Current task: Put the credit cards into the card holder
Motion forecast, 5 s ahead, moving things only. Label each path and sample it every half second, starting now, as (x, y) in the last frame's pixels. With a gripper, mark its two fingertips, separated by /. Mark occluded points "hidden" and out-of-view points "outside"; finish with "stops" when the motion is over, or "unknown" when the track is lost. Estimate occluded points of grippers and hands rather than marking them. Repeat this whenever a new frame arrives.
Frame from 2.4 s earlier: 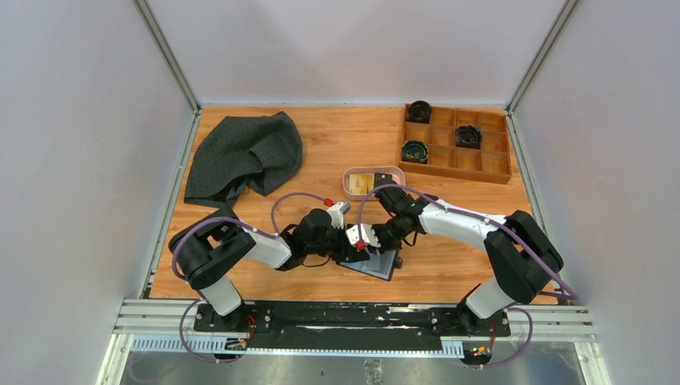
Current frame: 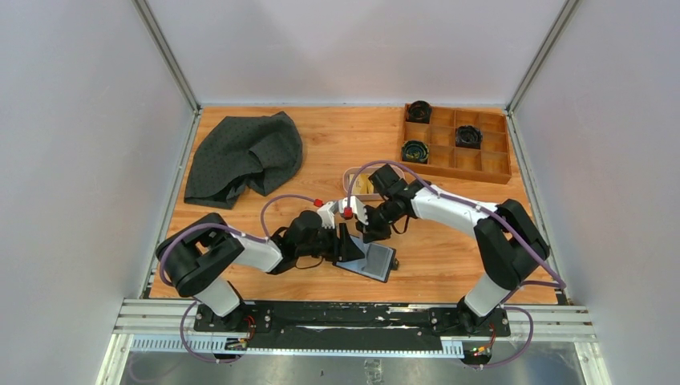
robot's left gripper: (355, 254)/(364, 255) (333, 242)/(343, 242) (323, 201)/(344, 205) (334, 126)/(351, 122) (326, 105)/(343, 100) (325, 131)/(349, 138) (322, 162)/(346, 173) (318, 178)/(340, 179) (322, 186)/(343, 184) (327, 194)/(346, 190) (327, 189)/(346, 186)
robot's right gripper: (364, 242)/(364, 241) (353, 250)/(353, 249) (365, 241)/(363, 221) (396, 219)/(401, 199) (403, 218)/(408, 200) (412, 211)/(419, 191) (392, 184)/(403, 171) (363, 180)/(376, 179) (358, 183)/(368, 183) (354, 183)/(362, 183) (354, 180)/(363, 180)

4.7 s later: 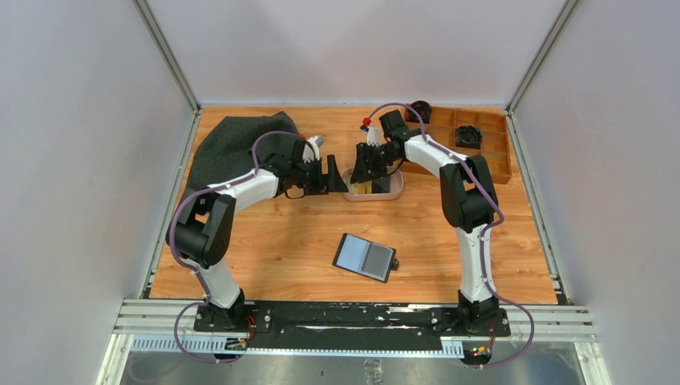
pink oval tray: (373, 184) (371, 184) (369, 184) (367, 185) (367, 185) (362, 187) (358, 191) (354, 194) stops
gold credit card: (363, 185) (362, 186) (360, 186) (358, 187) (358, 187) (354, 190) (351, 192) (348, 195) (346, 197) stops
black credit card: (380, 184) (378, 184) (376, 184) (374, 184) (374, 184) (369, 185) (365, 188) stops
robot's left gripper: (328, 192)/(347, 189) (329, 189)/(347, 185) (334, 193)/(348, 189) (336, 193)/(349, 190) (336, 194)/(349, 191) (335, 198)/(347, 195) (334, 198)/(346, 195) (335, 201)/(347, 197) (332, 199)/(346, 195) (311, 183)/(329, 182) (331, 181)/(339, 181)
robot's right gripper: (351, 182)/(358, 182) (355, 180)/(367, 179) (349, 181)/(358, 181) (344, 183)/(352, 184) (347, 182)/(357, 180) (342, 186)/(350, 185) (338, 188)/(345, 188) (334, 186)/(339, 188) (338, 185)/(344, 186) (346, 189)/(353, 187) (350, 190)/(356, 188)

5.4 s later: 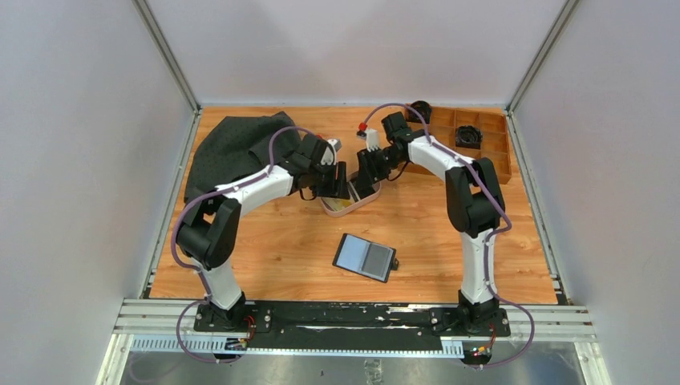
pink oval tray: (351, 197) (349, 194) (347, 191) (354, 193) (359, 175) (362, 178) (360, 184) (355, 189) (351, 192) stops
gold credit card: (343, 199) (341, 197) (340, 196) (349, 197) (355, 181) (358, 187) (353, 194) (347, 197) (343, 200) stops
black credit card: (362, 188) (361, 187) (360, 186) (361, 186) (364, 167) (367, 172) (365, 180) (360, 187) (357, 190) stops
robot's left gripper: (335, 196)/(349, 197) (330, 196)/(347, 198) (327, 190)/(343, 194) (316, 178)/(335, 182) (308, 186)/(330, 183) (343, 188)/(360, 181) (344, 191)/(362, 179) (335, 197)/(357, 183) (328, 205)/(353, 192) stops
robot's right gripper: (356, 188)/(362, 185) (366, 172)/(372, 168) (372, 184)/(379, 179) (376, 176)/(376, 175) (378, 141)/(378, 141) (384, 150)/(384, 150) (384, 163)/(385, 163) (382, 168)/(382, 168) (376, 172)/(376, 172) stops

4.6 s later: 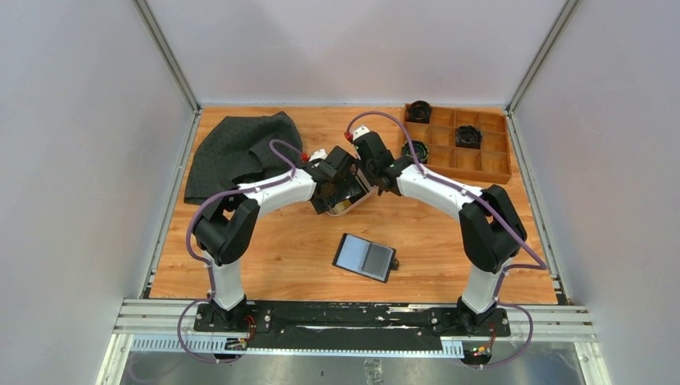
gold credit card: (341, 201) (342, 201) (342, 201) (343, 201) (344, 200) (346, 198) (349, 196) (351, 194) (352, 189) (355, 186) (357, 185)
black credit card: (355, 189) (355, 190) (355, 190) (356, 190) (357, 189) (360, 186) (364, 184) (366, 183) (367, 181) stops
robot's left gripper: (329, 208)/(354, 194) (331, 207)/(355, 193) (329, 208)/(353, 194) (330, 206)/(354, 192) (335, 202)/(357, 189) (337, 199)/(357, 187) (342, 193)/(358, 180) (344, 194)/(352, 186) (347, 192)/(351, 186) (351, 189)/(353, 185) (355, 184)/(356, 183)

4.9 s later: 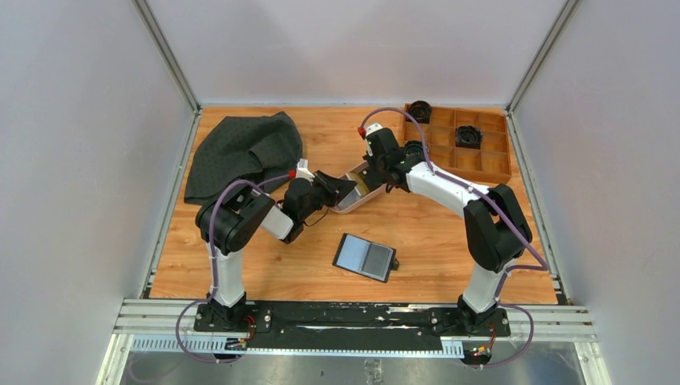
pink oval tray: (359, 187) (355, 194) (352, 198) stops
gold credit card: (358, 184) (353, 191) (348, 191) (347, 189) (346, 188) (345, 187) (344, 185) (343, 184) stops
black credit card: (371, 179) (367, 184) (363, 192) stops
robot's left gripper: (355, 184)/(356, 182) (353, 192)/(355, 189) (350, 189)/(350, 189) (346, 187)/(346, 187) (345, 182)/(345, 182) (339, 184)/(339, 184) (338, 185)/(338, 185) (336, 185)/(336, 185) (336, 184)/(336, 184) (340, 181)/(340, 181) (347, 182)/(347, 182)
robot's right gripper: (381, 172)/(381, 172) (377, 177)/(377, 177) (371, 176)/(378, 172) (373, 176)/(383, 166) (370, 168)/(378, 149) (364, 183)/(367, 166) (363, 185)/(367, 168) (364, 184)/(367, 166) (363, 183)/(366, 163) (357, 180)/(361, 165) (349, 174)/(353, 169)

